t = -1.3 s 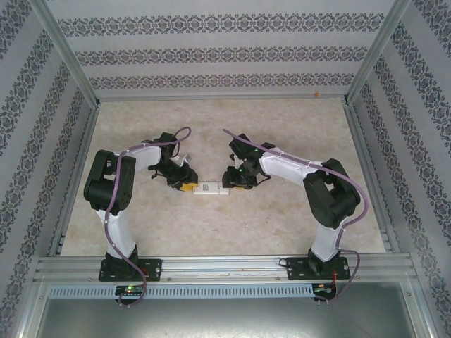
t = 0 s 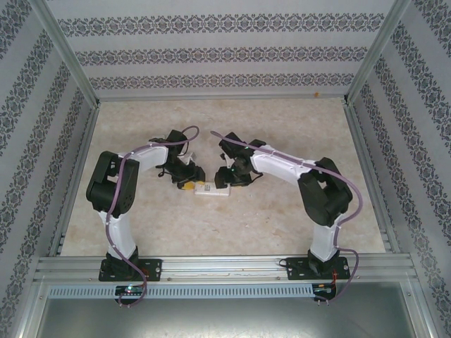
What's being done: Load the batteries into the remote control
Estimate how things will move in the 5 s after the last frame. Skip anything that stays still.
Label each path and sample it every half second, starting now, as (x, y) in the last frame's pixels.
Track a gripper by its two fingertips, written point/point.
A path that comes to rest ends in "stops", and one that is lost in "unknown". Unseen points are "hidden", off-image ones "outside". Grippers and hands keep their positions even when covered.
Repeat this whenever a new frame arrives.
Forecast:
white remote control: (212, 189) (207, 185) (201, 181) (191, 178) (171, 173) (157, 175) (156, 179) (161, 180) stops
robot's left gripper: (193, 187)/(203, 183) (171, 177)/(186, 167) (160, 177)/(177, 161) (168, 174)/(178, 161) (173, 165)/(174, 163) (143, 166)/(146, 166) (156, 172)/(163, 173) (151, 159)/(175, 158) (129, 172)/(153, 171) (131, 161)/(154, 160) (130, 159)/(154, 158)
robot's right gripper: (221, 186)/(234, 185) (210, 188)/(223, 170) (215, 196)/(220, 185) (189, 182)/(197, 179) (174, 177)/(186, 177) (206, 160)/(221, 163) (234, 171)/(251, 176) (287, 171)/(309, 178) (290, 155)/(314, 156) (295, 154)/(319, 156) (294, 153)/(318, 154)

